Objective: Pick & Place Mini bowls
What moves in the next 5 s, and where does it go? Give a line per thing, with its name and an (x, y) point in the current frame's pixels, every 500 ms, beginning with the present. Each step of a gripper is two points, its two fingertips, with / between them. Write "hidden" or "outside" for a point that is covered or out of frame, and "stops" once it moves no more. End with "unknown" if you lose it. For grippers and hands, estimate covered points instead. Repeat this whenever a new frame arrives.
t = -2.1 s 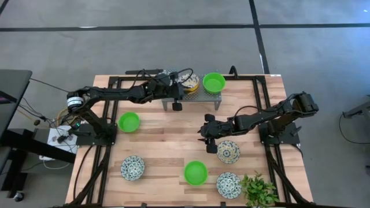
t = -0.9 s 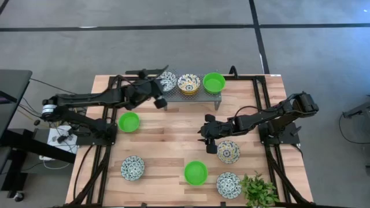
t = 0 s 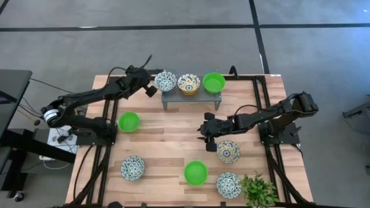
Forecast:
green plastic bowl: (129, 122) (129, 122) (129, 122) (129, 122) (129, 122) (129, 122) (129, 122) (129, 122) (129, 122) (129, 122) (155, 128)
robot's left gripper: (149, 76)/(149, 76) (155, 78)/(155, 78) (158, 80)/(158, 80) (160, 82)/(160, 82) (161, 83)/(161, 83) (158, 80)/(158, 80) (151, 101)/(152, 102) (147, 122)/(148, 125) (135, 123)/(138, 128) (134, 129)/(136, 132) (153, 137)/(153, 137)

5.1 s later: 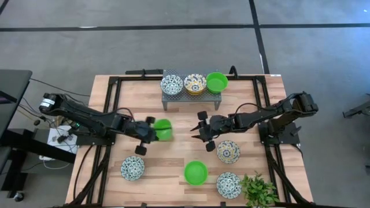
green plastic bowl: (162, 130) (169, 135) (170, 137) (171, 138) (170, 138) (167, 138) (169, 138) (170, 137) (184, 122) (202, 103) (219, 85)
robot's left gripper: (158, 139)/(158, 139) (163, 144)/(163, 144) (164, 147)/(164, 147) (165, 146)/(165, 146) (170, 144)/(168, 147) (173, 137)/(170, 144) (170, 134)/(168, 140) stops
robot's right gripper: (191, 136)/(190, 131) (185, 138)/(182, 131) (181, 144)/(177, 137) (181, 145)/(177, 141) (179, 144)/(177, 143) (176, 141)/(176, 140) (175, 145)/(171, 140) (178, 146)/(174, 142) (182, 144)/(181, 143) (199, 128)/(199, 128) (216, 97)/(216, 97)

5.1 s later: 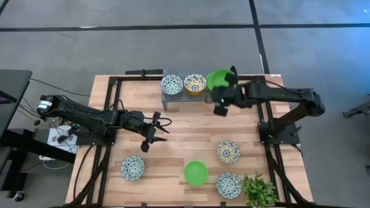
robot's right gripper: (217, 92)/(217, 92) (214, 84)/(214, 84) (212, 88)/(212, 87) (211, 90)/(212, 87) (208, 96)/(208, 93) (205, 112)/(206, 109) (205, 123)/(205, 120) (205, 133)/(205, 130) (203, 133)/(203, 131) (203, 133)/(203, 131) (204, 138)/(204, 135)

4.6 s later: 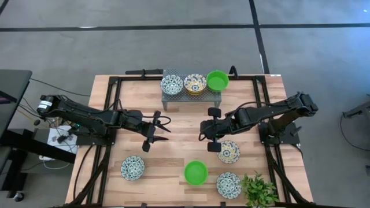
robot's left gripper: (171, 132)/(169, 139) (171, 132)/(169, 139) (171, 132)/(169, 139) (171, 132)/(169, 139) (171, 132)/(169, 139) (171, 132)/(169, 139) (172, 132)/(169, 138) (171, 132)/(169, 139) (172, 130)/(170, 137) (171, 118)/(172, 124) (171, 118)/(171, 123)
robot's right gripper: (203, 133)/(203, 131) (204, 138)/(204, 136) (204, 138)/(204, 136) (205, 140)/(205, 137) (210, 146)/(210, 143) (214, 145)/(214, 142) (217, 146)/(217, 141) (225, 144)/(225, 137) (227, 144)/(227, 138) (223, 144)/(223, 140) (222, 144)/(222, 141)

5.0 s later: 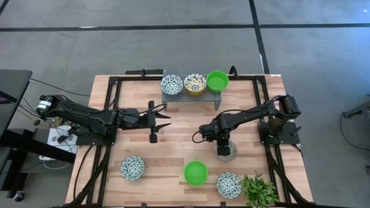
yellow patterned bowl: (225, 151) (216, 147) (195, 106) (196, 85) stops
robot's left gripper: (171, 118)/(171, 123) (169, 114)/(170, 118) (169, 114)/(170, 118) (169, 115)/(170, 118) (169, 114)/(170, 118) (169, 114)/(170, 118) (169, 114)/(170, 118) (169, 114)/(170, 121) (165, 118)/(166, 126) (140, 144)/(141, 150) (135, 153)/(135, 159)
robot's right gripper: (222, 144)/(222, 141) (215, 137)/(215, 137) (200, 98)/(200, 98) (204, 72)/(204, 72) (201, 73)/(201, 73) (201, 74)/(202, 73) (201, 76)/(202, 74) (196, 97)/(196, 95) (207, 116)/(207, 114) (203, 138)/(202, 136) (197, 140)/(197, 138)

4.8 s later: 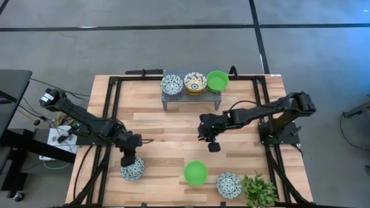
blue patterned bowl: (132, 168) (139, 162) (145, 156) (153, 134) (161, 93) (165, 82) (168, 81) (170, 82) (171, 82) stops
robot's left gripper: (135, 153)/(135, 158) (135, 153)/(135, 159) (135, 156)/(135, 156) (155, 123)/(156, 123) (151, 86)/(152, 86) (160, 80)/(160, 80) (161, 79)/(161, 79) stops
robot's right gripper: (199, 140)/(198, 138) (197, 139)/(197, 137) (199, 140)/(199, 138) (207, 139)/(206, 137) (212, 140)/(212, 138) stops

